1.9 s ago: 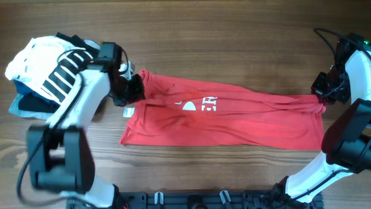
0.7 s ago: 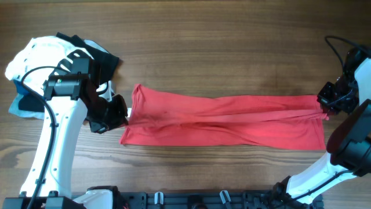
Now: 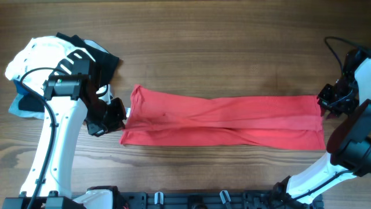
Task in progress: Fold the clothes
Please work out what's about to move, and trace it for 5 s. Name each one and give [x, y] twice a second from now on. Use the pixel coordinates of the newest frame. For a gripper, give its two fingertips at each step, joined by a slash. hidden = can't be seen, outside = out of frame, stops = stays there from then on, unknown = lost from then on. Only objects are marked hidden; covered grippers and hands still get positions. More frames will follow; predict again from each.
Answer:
robot's left gripper: [124, 128]/[124, 128] [124, 122]/[124, 122] [142, 98]/[142, 98] [156, 92]/[156, 92] [137, 96]/[146, 96] [127, 97]/[146, 94] [132, 102]/[150, 99] stops
robot's right gripper: [323, 116]/[326, 117] [319, 113]/[324, 115] [302, 124]/[307, 127] [302, 124]/[307, 127] [298, 122]/[308, 129] [311, 109]/[324, 116] [310, 120]/[325, 125] [308, 121]/[320, 124] [307, 120]/[322, 124] [307, 115]/[322, 119] [306, 115]/[321, 119]

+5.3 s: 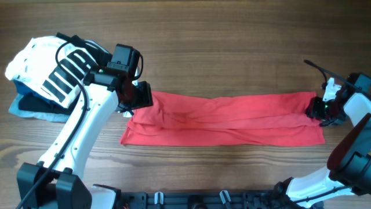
red t-shirt: [222, 119] [222, 118] [238, 116] [232, 116] [223, 116] [221, 116] [220, 116] stops
robot's left gripper: [133, 105]/[150, 102] [134, 104]/[150, 100] [138, 99]/[154, 95] [138, 101]/[154, 97] stops
robot's right gripper: [305, 113]/[318, 116] [308, 110]/[308, 110] [344, 101]/[344, 101] [289, 93]/[289, 93] [253, 107]/[254, 107] [230, 108]/[237, 108] [254, 105]/[263, 106] [245, 125]/[251, 126] [244, 128]/[248, 129] [229, 125]/[235, 124] [226, 128]/[234, 127]

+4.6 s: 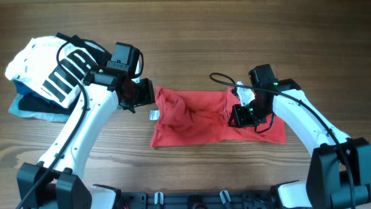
red t-shirt: [217, 116] [217, 116] [217, 116] [217, 116] [217, 116] [220, 116] [222, 116] [222, 116] [190, 109] [187, 105] [200, 109]
robot's left gripper: [137, 101]/[154, 98] [137, 102]/[154, 98] [137, 102]/[154, 99] [137, 103]/[154, 99] [152, 122]/[169, 119] [154, 118]/[173, 116] [162, 118]/[180, 116] [176, 117]/[176, 117] [126, 95]/[126, 95] [177, 98]/[178, 98] [208, 110]/[210, 111]
robot's right gripper: [230, 125]/[235, 124] [225, 124]/[233, 123] [229, 118]/[241, 119] [245, 111]/[260, 112] [270, 118]/[280, 122] [265, 123]/[277, 128] [269, 123]/[281, 128] [269, 123]/[281, 128] [283, 99]/[299, 105] stops

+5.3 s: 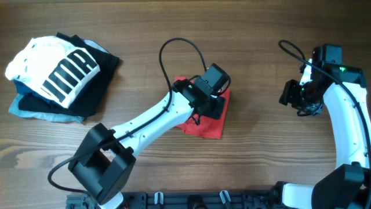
red t-shirt: [200, 109] [198, 109] [198, 109] [198, 112] [199, 118] [197, 118] [198, 118] [191, 124] [187, 128] [187, 129] [184, 126]
robot's left gripper: [212, 107]/[222, 111] [171, 83]/[184, 83] [168, 99]/[181, 97] [169, 107]/[180, 105] [164, 131]/[175, 129] [157, 108]/[167, 105] [157, 122]/[166, 119] [157, 133]/[162, 131] [145, 136]/[159, 131] [165, 104]/[182, 103] [190, 114]/[190, 114]
robot's right gripper: [281, 101]/[297, 107] [260, 95]/[269, 97] [193, 109]/[200, 107] [222, 128]/[233, 129] [239, 113]/[251, 113] [214, 108]/[221, 106] [198, 97]/[205, 95] [214, 84]/[225, 83] [239, 100]/[253, 100] [239, 105]/[254, 105] [239, 105]/[254, 105]

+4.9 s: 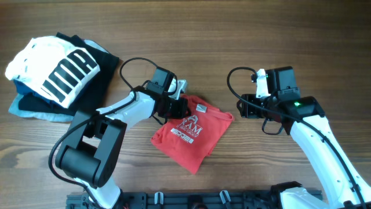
red t-shirt: [190, 132] [142, 85] [57, 39] [43, 61] [36, 65] stops
robot's left gripper: [189, 114]/[190, 114] [141, 73]/[142, 72] [35, 27]/[35, 27] outside/[20, 44] [27, 40]/[54, 25] [113, 90]/[141, 83] [94, 110]/[131, 114] [91, 133]/[127, 137] stops
robot's right gripper: [239, 105]/[254, 105] [239, 106]/[254, 106] [239, 106]/[254, 106] [239, 108]/[255, 108] [232, 100]/[259, 101] [238, 88]/[266, 86] [269, 111]/[303, 111] [270, 111]/[304, 112] [271, 119]/[304, 117] [253, 109]/[284, 102] [249, 113]/[280, 105]

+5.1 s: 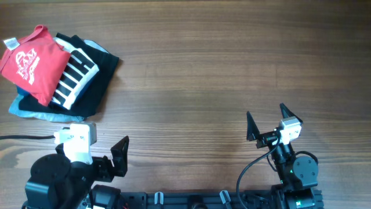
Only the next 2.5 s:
robot's left gripper: [91, 134]/[127, 138] [88, 135]/[124, 138] [79, 133]/[111, 126] [93, 110]/[123, 108] [97, 112]/[126, 111] [97, 112]/[126, 111]

